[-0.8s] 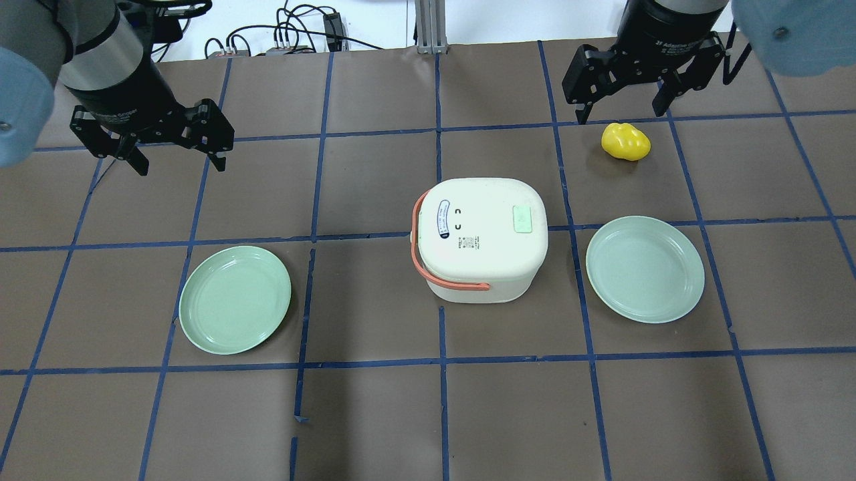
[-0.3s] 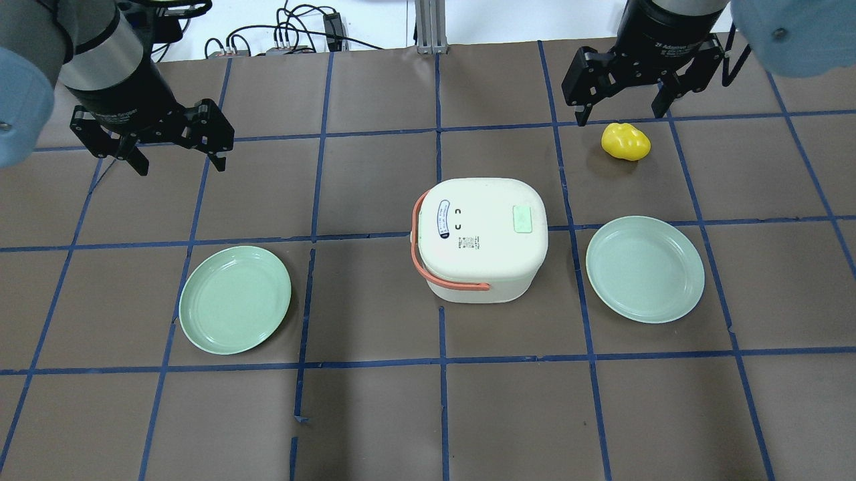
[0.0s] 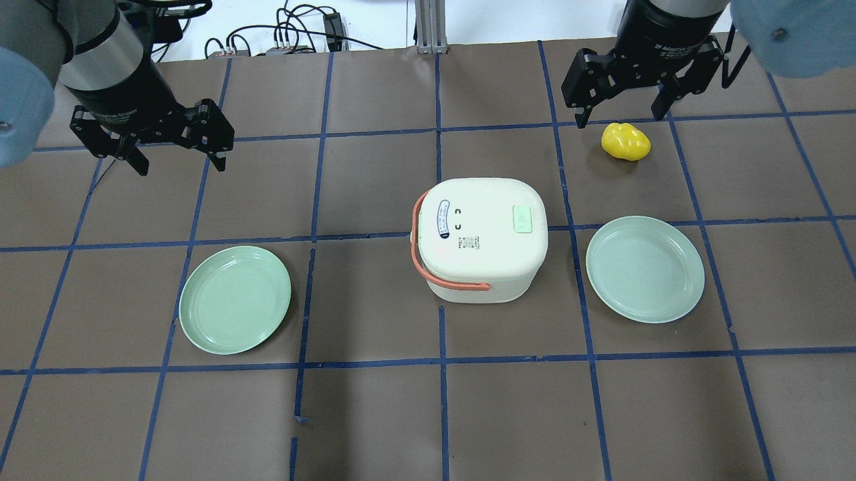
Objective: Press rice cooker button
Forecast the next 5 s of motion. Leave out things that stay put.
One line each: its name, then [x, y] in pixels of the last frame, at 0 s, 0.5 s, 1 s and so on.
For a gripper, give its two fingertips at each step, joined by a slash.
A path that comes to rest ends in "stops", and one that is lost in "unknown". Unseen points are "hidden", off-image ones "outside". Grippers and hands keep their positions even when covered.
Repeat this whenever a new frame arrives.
robot's right gripper: [597, 132]/[675, 125] [598, 134]/[676, 127] [599, 137]/[676, 130] [602, 157]/[681, 152] [606, 162]/[664, 161] [611, 171]/[614, 171] [569, 188]/[569, 188] [542, 218]/[542, 218] [536, 215]/[537, 215] [535, 222]/[536, 222] [535, 223]/[535, 223]

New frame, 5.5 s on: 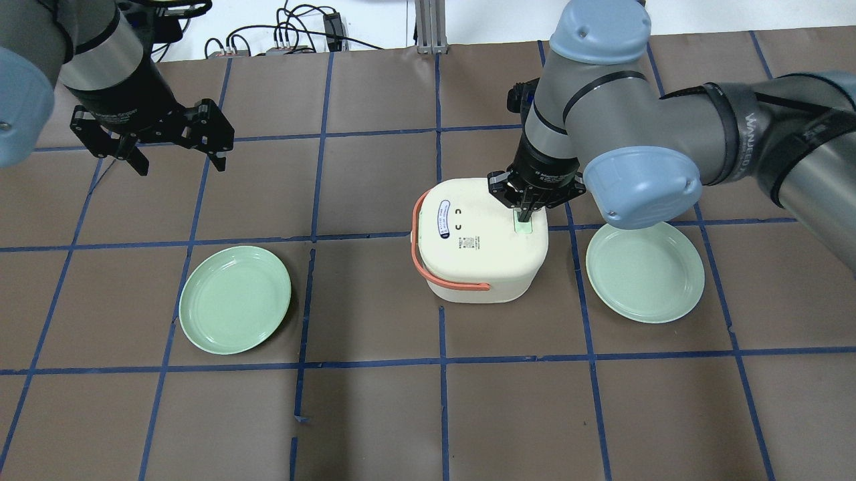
robot's right gripper: [535, 230]/[535, 230] [535, 234]/[535, 234] [532, 206]/[535, 206] [554, 153]/[583, 153] [619, 131]/[671, 129] [608, 137]/[687, 134] [596, 137]/[676, 136] stops

